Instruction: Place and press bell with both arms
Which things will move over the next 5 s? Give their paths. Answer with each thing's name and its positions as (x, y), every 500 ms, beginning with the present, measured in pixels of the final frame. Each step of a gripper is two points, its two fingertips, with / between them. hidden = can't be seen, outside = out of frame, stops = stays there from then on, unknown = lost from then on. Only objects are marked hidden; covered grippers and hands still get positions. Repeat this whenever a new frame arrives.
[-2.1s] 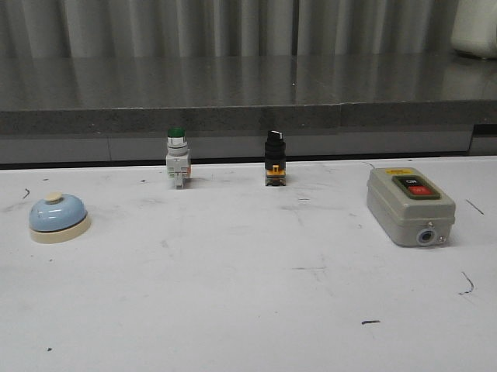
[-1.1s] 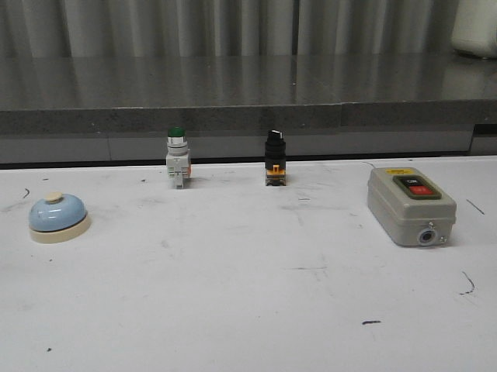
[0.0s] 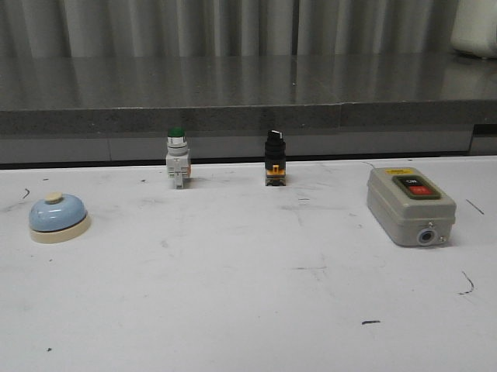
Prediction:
blue bell with cream base: (59, 219) (59, 219) (59, 219) (59, 219) (74, 214) (98, 205) (237, 217) (241, 239) stops
robot's left gripper: outside outside outside outside/(13, 164) (32, 227)/(83, 232) (48, 221)/(87, 224) (233, 221)/(270, 234) (225, 225)/(269, 242) outside/(48, 77) outside outside

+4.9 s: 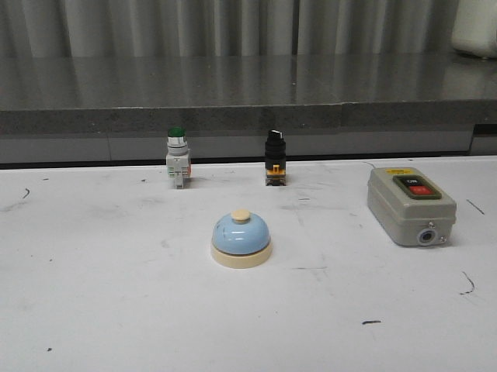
robot's right gripper: outside outside (428, 15)/(468, 16) (273, 109)/(273, 109) (229, 189)/(229, 189) (234, 155)/(234, 155) (305, 29)/(305, 29) (493, 48)/(493, 48) outside stops

